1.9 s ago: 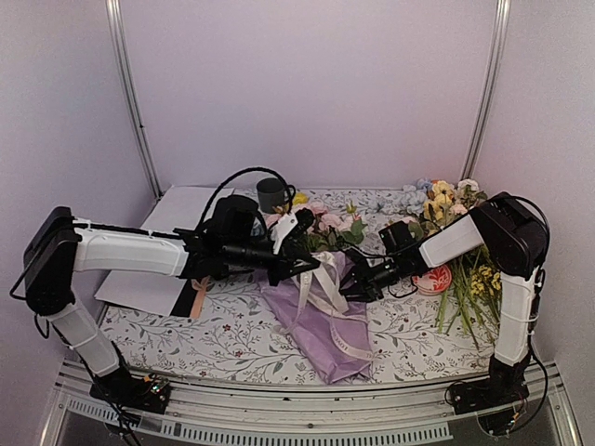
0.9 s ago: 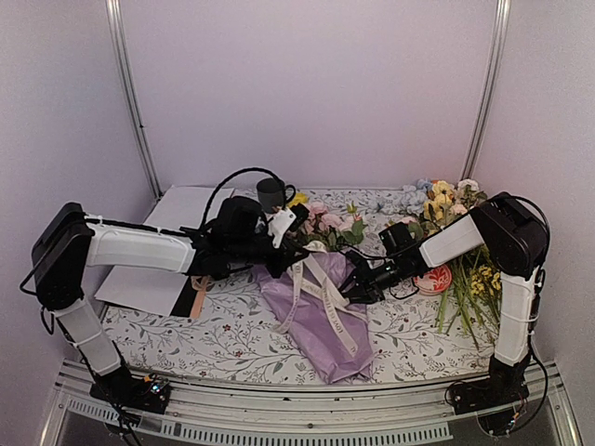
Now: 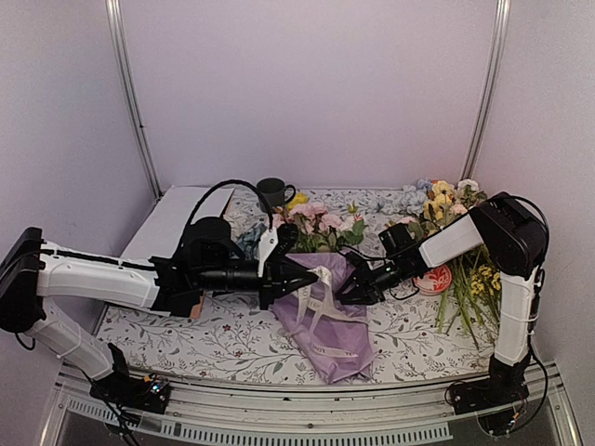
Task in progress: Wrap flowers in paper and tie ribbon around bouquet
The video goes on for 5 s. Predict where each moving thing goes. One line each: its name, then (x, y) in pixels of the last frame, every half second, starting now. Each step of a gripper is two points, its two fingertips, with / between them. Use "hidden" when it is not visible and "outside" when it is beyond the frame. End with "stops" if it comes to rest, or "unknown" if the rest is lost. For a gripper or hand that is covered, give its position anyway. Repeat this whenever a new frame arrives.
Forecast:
cream printed ribbon: (321, 311) (316, 287) (323, 317) (315, 332) (309, 343) (309, 344) (308, 344) (301, 349) (299, 338) (310, 324) (319, 327)
robot's left gripper: (316, 276)/(316, 276) (306, 237)/(306, 238) (317, 298)/(317, 298) (299, 339)/(299, 339) (296, 342)/(300, 369) (300, 312)/(304, 322) (279, 329)/(290, 348) (283, 346)/(286, 349) (295, 305)/(295, 305) (309, 253)/(309, 253) (336, 285)/(336, 285)

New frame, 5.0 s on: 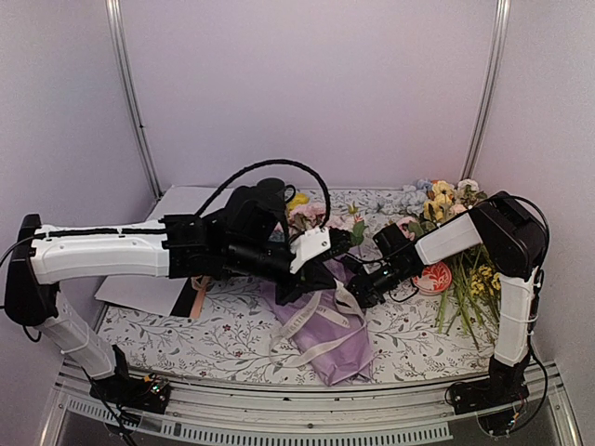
cream printed ribbon: (319, 327) (314, 333) (311, 325) (308, 325) (308, 328) (310, 308) (306, 294) (301, 294) stops
robot's left gripper: (336, 285)/(336, 285) (321, 323)/(321, 323) (280, 263)/(291, 279) (347, 309)/(348, 328) (339, 334)/(341, 348) (342, 286)/(342, 286) (308, 229)/(308, 229) (291, 236)/(306, 249) (296, 265)/(302, 286) (281, 277)/(290, 298) (288, 290)/(289, 293)

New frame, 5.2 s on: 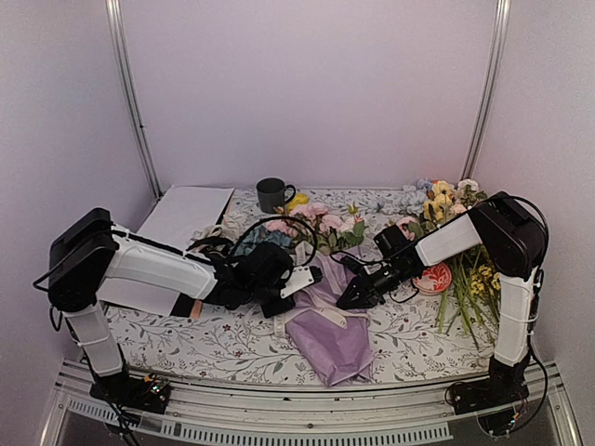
cream printed ribbon: (302, 297) (307, 307) (311, 318) (309, 306) (304, 307) (303, 308) stops
robot's left gripper: (290, 292)/(290, 293) (314, 316)/(314, 316) (323, 311)/(323, 311) (311, 264)/(311, 264) (303, 275)/(303, 275) (301, 283)/(301, 283) (300, 287)/(300, 287) stops
robot's right gripper: (339, 306)/(342, 308) (339, 306)/(342, 308) (339, 307)/(342, 310) (338, 309)/(341, 311) (339, 303)/(343, 305) (337, 282)/(341, 283) (304, 291)/(307, 291) (304, 298)/(307, 298) (307, 315)/(310, 314) (308, 318)/(308, 318) (320, 294)/(320, 294)

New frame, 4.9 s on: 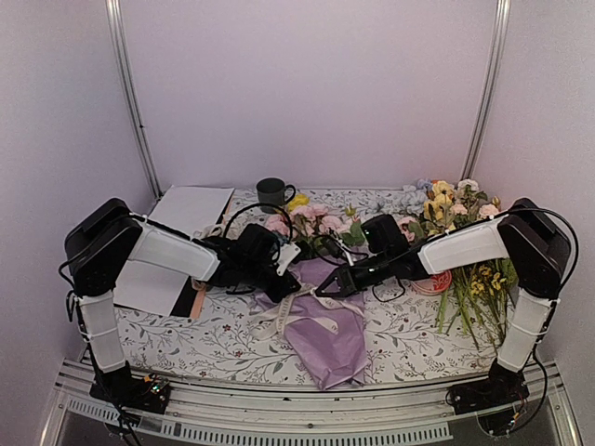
cream printed ribbon: (300, 311) (301, 310) (307, 309) (304, 309) (302, 309) (300, 308) (290, 301) (275, 287) (296, 296) (310, 291) (312, 277)
robot's left gripper: (297, 287)/(297, 287) (298, 287)/(298, 287) (297, 286)/(299, 288) (292, 262)/(306, 278) (241, 293)/(258, 302) (251, 310)/(259, 312) (216, 293)/(216, 293) (193, 238)/(193, 238) (235, 288)/(235, 288) (249, 300)/(249, 300) (261, 294)/(276, 307)
robot's right gripper: (318, 294)/(318, 293) (312, 291)/(312, 291) (338, 294)/(338, 294) (341, 307)/(341, 308) (341, 307)/(341, 308) (341, 307)/(341, 308) (347, 301)/(348, 301) (349, 299)/(349, 299) (343, 274)/(344, 274) (336, 217)/(337, 217) (331, 184)/(331, 184)

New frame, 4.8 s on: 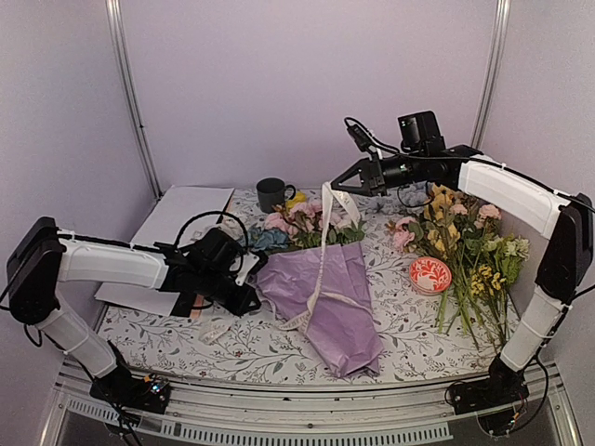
cream printed ribbon: (313, 278) (311, 277) (304, 291) (303, 298) (309, 296) (313, 302) (316, 307) (306, 306) stops
robot's left gripper: (256, 304)/(260, 307) (289, 242)/(306, 266) (329, 239)/(329, 239) (321, 235)/(321, 235) (352, 226)/(352, 226) (402, 247)/(402, 247) (404, 243)/(404, 243) (342, 239)/(342, 239) (339, 239)/(339, 239) (340, 240)/(340, 240) (304, 243)/(324, 253)
robot's right gripper: (334, 187)/(334, 187) (328, 186)/(328, 186) (334, 208)/(335, 210) (345, 280)/(348, 282) (340, 300)/(342, 301) (338, 300)/(340, 301) (336, 300)/(338, 301) (341, 280)/(346, 283) (344, 254)/(357, 258) (329, 270)/(330, 270) (330, 272)/(331, 272)

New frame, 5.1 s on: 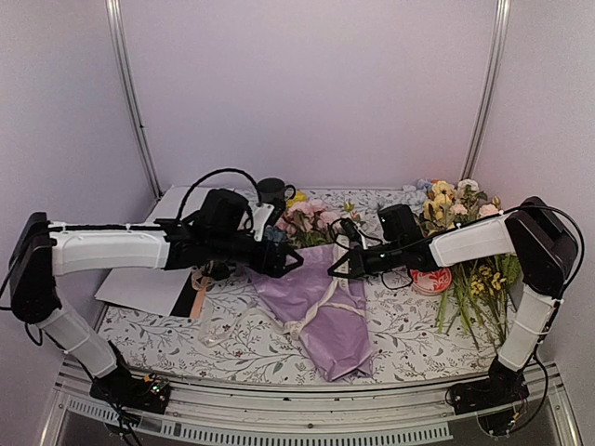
bouquet in purple paper: (311, 275) (311, 274) (311, 272) (311, 270) (311, 270) (308, 260) (301, 250) (304, 253) (297, 258) (297, 259) (293, 266)
cream printed ribbon: (302, 307) (306, 303) (310, 300) (314, 296) (315, 295) (304, 290) (294, 286) (291, 295) (278, 294) (272, 288) (256, 291)
robot's left gripper: (279, 253)/(302, 262) (227, 314)/(256, 322) (240, 317)/(240, 317) (219, 311)/(219, 311) (220, 309)/(220, 309) (186, 297)/(186, 297) (147, 300)/(147, 300) (149, 302)/(149, 302) (147, 268)/(147, 268) (230, 227)/(230, 227) (233, 225)/(233, 225)
robot's right gripper: (330, 272)/(331, 272) (330, 272)/(330, 272) (332, 267)/(332, 267) (343, 261)/(343, 261) (343, 261)/(343, 261) (379, 253)/(379, 253) (418, 272)/(418, 273) (431, 274)/(431, 275) (379, 237)/(379, 237) (346, 270)/(347, 270) (305, 325)/(305, 325)

